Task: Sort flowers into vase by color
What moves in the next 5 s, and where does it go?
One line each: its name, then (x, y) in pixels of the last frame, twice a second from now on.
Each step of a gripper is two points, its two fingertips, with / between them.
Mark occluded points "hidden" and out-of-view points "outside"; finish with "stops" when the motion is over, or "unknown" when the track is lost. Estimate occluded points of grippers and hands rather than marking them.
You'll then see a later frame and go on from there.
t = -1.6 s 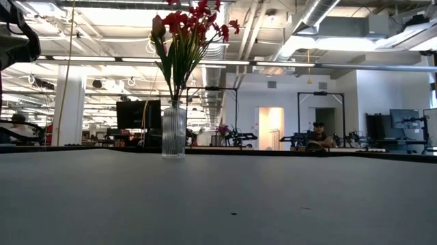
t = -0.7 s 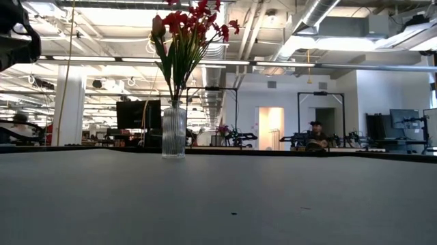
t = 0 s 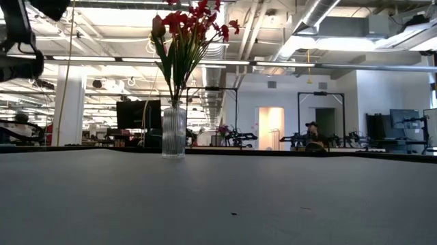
purple artificial flower sprig: hidden hidden hidden hidden hidden hidden (84, 13) (73, 14) (64, 10) stops
robot's left gripper: (56, 2)/outside (74, 3)/outside (69, 2)/outside outside outside outside outside (56, 13)/(56, 13) (57, 37)/(57, 37) (66, 47)/(66, 47) (86, 56)/(86, 56)
robot's right gripper: outside outside outside/(232, 13) (226, 2)/(230, 22) (226, 6)/(232, 26) (227, 13)/(232, 31) (239, 59)/(240, 62) (279, 72)/(279, 72) (296, 89)/(296, 90) (304, 90)/(304, 90) (308, 102)/(308, 103)

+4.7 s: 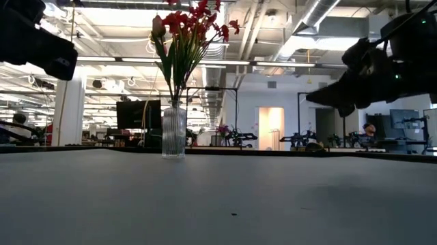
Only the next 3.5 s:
robot's left gripper: (68, 46)/(68, 46) (87, 56)/(87, 56) stops
robot's right gripper: (305, 97)/(305, 97) (315, 108)/(315, 109) (330, 105)/(329, 106) (337, 116)/(337, 117) stops

